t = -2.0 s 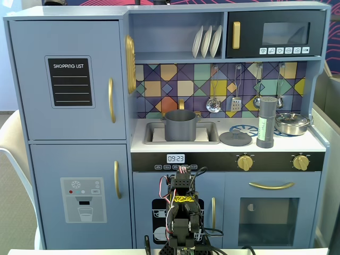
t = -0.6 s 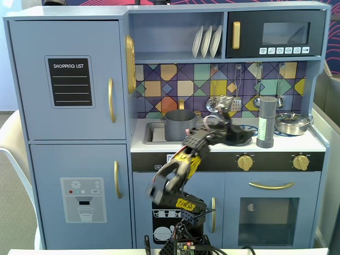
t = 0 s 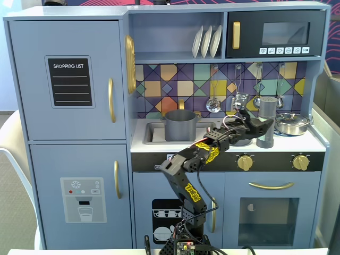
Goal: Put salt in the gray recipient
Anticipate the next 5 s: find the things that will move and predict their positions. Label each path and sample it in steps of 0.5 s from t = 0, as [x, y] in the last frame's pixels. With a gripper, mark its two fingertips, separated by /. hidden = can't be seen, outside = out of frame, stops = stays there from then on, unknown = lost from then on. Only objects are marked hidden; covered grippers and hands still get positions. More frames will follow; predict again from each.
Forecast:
gray salt shaker with green label: [267, 122] [267, 122] [267, 117] [268, 109] [213, 95] [179, 91] [171, 88] [170, 88] [166, 87] [167, 85] [177, 85]
black robot gripper: [274, 120]/[257, 119] [282, 119]/[261, 117] [283, 114]/[262, 112] [279, 106]/[261, 105] [218, 100]/[212, 87] [178, 98]/[184, 83] [165, 96]/[178, 83] [163, 95]/[177, 83] [159, 94]/[174, 81] [159, 92]/[175, 78] [171, 92]/[183, 78]

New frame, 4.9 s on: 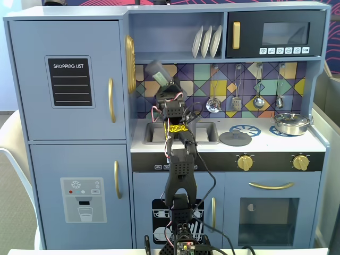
gray salt shaker with green label: [168, 85] [211, 86] [254, 104] [266, 113] [268, 116] [270, 120] stops
black robot gripper: [159, 92]/[176, 78] [217, 91]/[208, 80] [264, 101]/[246, 99] [278, 107]/[258, 107] [281, 110]/[260, 111] [282, 114]/[263, 114] [269, 123]/[252, 122] [235, 137]/[223, 137] [200, 152]/[194, 152] [179, 164]/[176, 164] [179, 170]/[176, 170]

